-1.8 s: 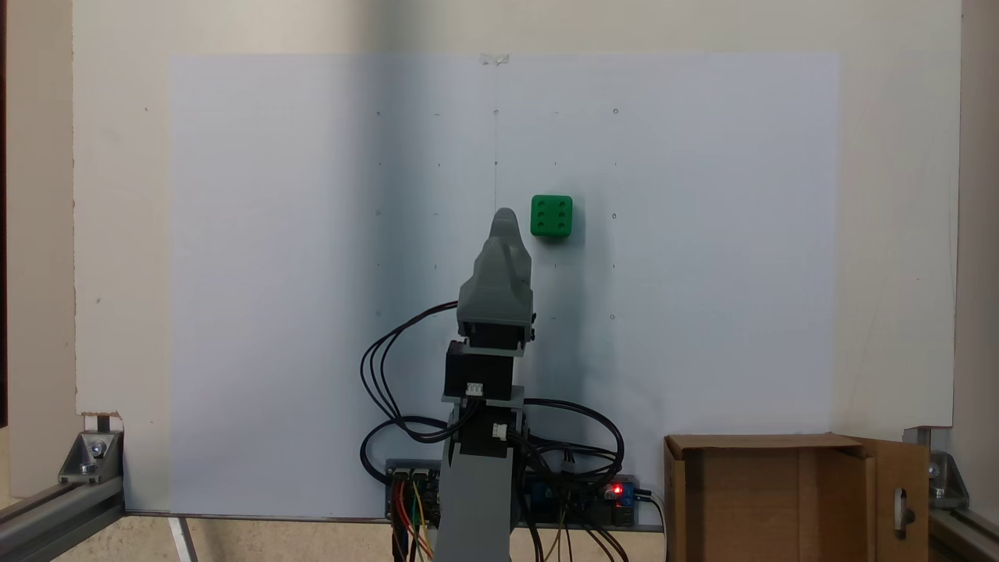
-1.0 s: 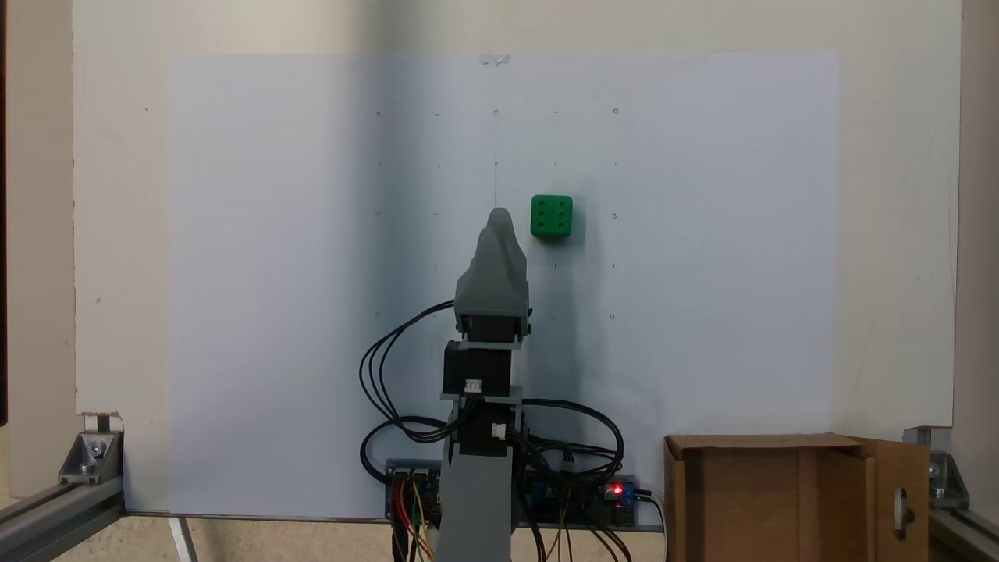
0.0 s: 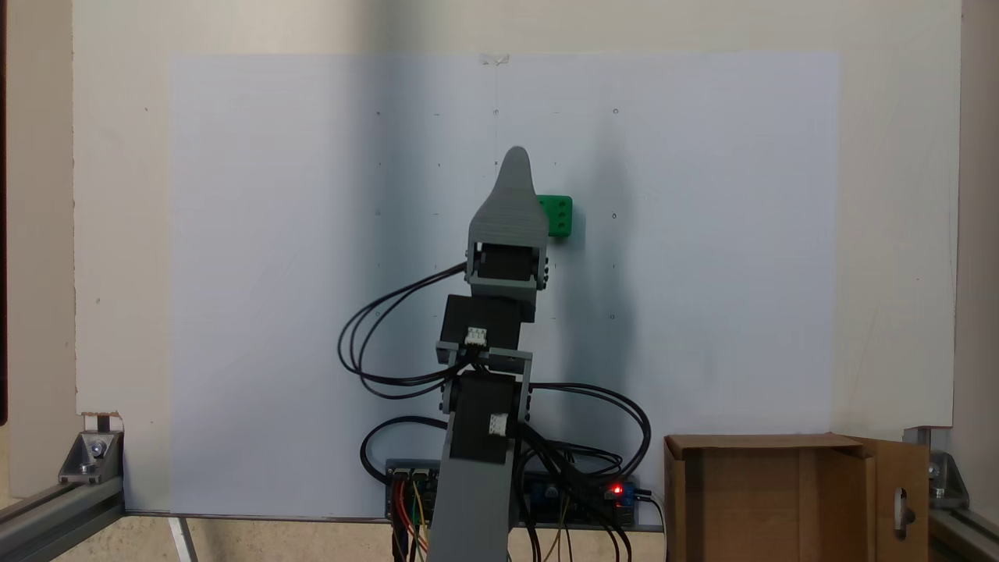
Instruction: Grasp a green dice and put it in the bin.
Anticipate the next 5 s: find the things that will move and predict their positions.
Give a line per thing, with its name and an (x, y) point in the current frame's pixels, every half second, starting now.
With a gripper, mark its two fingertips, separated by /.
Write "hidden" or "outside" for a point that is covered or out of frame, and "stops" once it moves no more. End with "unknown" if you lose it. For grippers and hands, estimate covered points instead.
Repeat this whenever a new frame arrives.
gripper: (520, 142)/(514, 187) (515, 167)/(505, 230) (516, 210)/(502, 281) (539, 201)/(519, 271) (595, 213)/(570, 282) (579, 206)/(570, 279) (557, 196)/(556, 267) (554, 194)/(552, 264) (563, 179)/(550, 248) (555, 174)/(545, 242) (547, 171)/(538, 237)

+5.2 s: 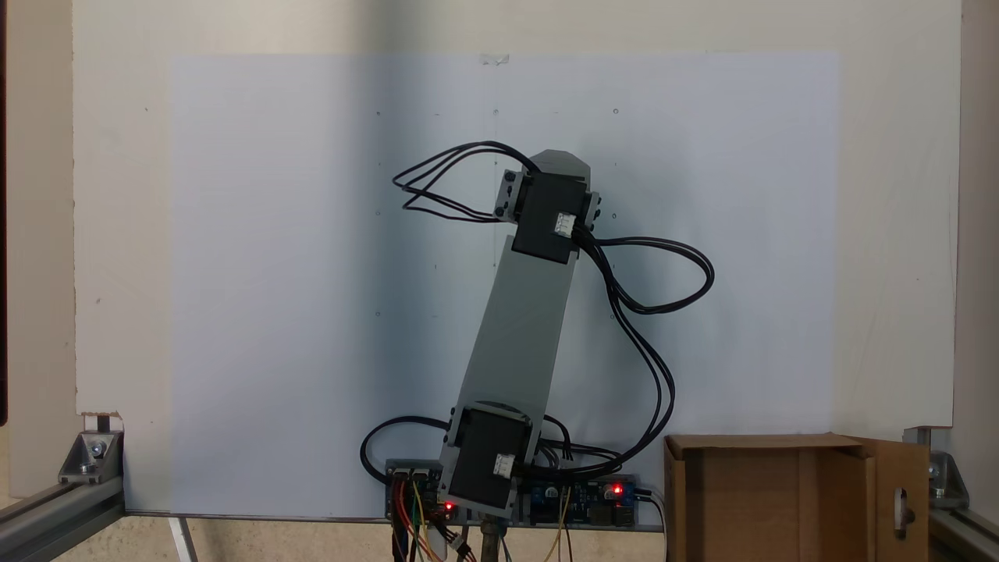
green dice: hidden hidden hidden hidden hidden hidden hidden hidden hidden (780, 423) (792, 503)
gripper: (551, 173)/(540, 237) (552, 185)/(541, 247) (554, 185)/(543, 244) (558, 180)/(546, 238) (555, 193)/(544, 248) (549, 221)/(543, 249) (552, 177)/(546, 207) (554, 169)/(547, 202) (696, 245)/(672, 272) (844, 444)/(804, 450) (837, 517)/(798, 515)

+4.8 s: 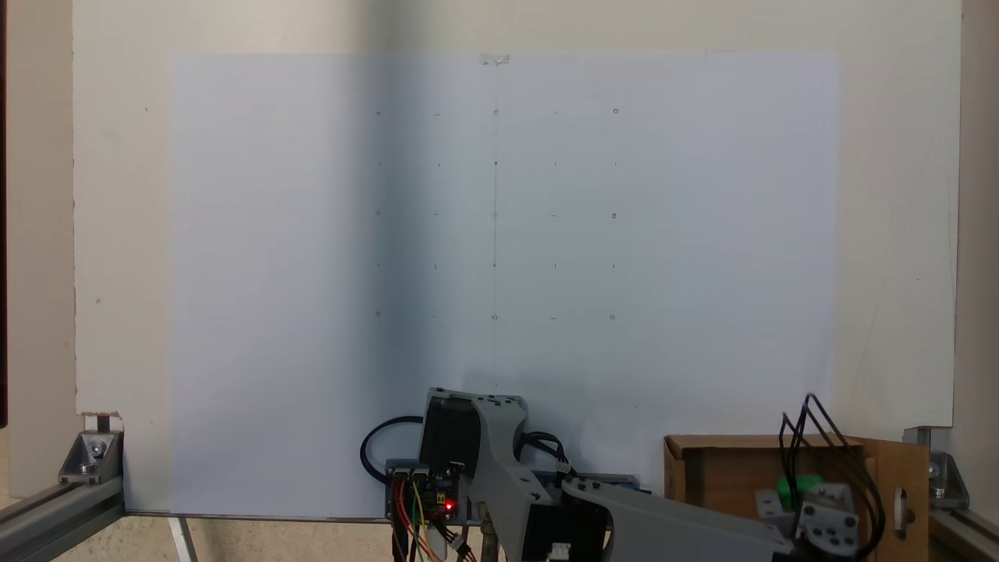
green dice: (799, 496) (781, 512) (766, 494) stops
gripper: (846, 503)/(805, 503) (821, 526)/(783, 523) (833, 522)/(776, 518) (894, 433)/(809, 441) (642, 101)/(618, 175) (475, 72)/(476, 148) (516, 94)/(509, 161) (510, 104)/(506, 159) (508, 136)/(505, 174) (513, 199)/(509, 229) (492, 216)/(492, 235)

